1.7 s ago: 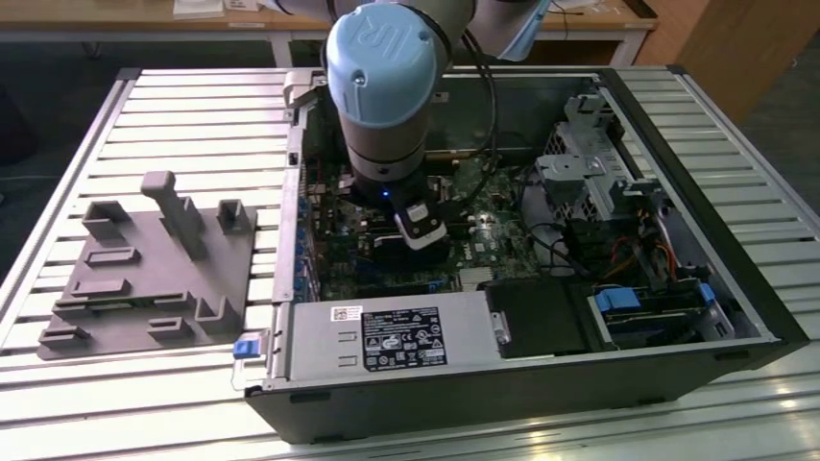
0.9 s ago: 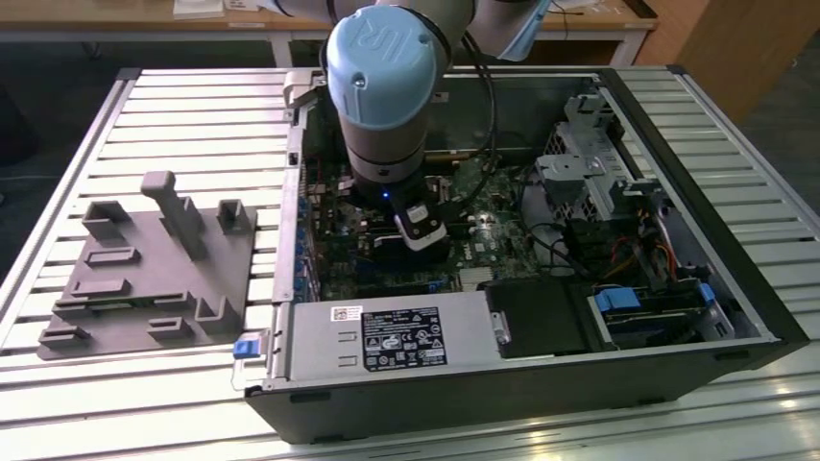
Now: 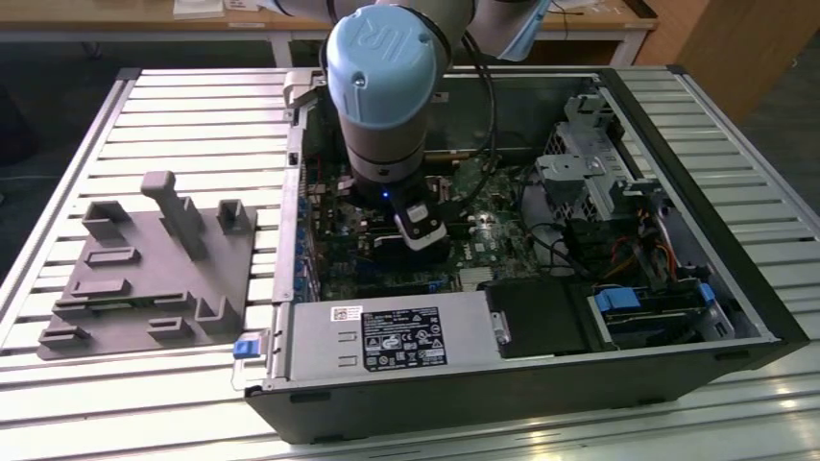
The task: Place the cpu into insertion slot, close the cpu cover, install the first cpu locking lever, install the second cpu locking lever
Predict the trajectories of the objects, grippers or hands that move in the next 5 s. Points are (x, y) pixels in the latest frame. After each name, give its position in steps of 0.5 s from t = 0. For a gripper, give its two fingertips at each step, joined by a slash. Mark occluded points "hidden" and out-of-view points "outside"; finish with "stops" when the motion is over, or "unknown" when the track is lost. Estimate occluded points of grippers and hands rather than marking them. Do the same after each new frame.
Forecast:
gripper: (392, 220)/(391, 220) (392, 220)/(391, 220) (392, 219)/(391, 219) (392, 213)/(392, 213) (392, 207)/(392, 207) (394, 208)/(393, 208) (400, 212)/(399, 212) (410, 213)/(409, 213) (417, 214)/(416, 214) (418, 209)/(418, 209) (420, 206)/(419, 206)

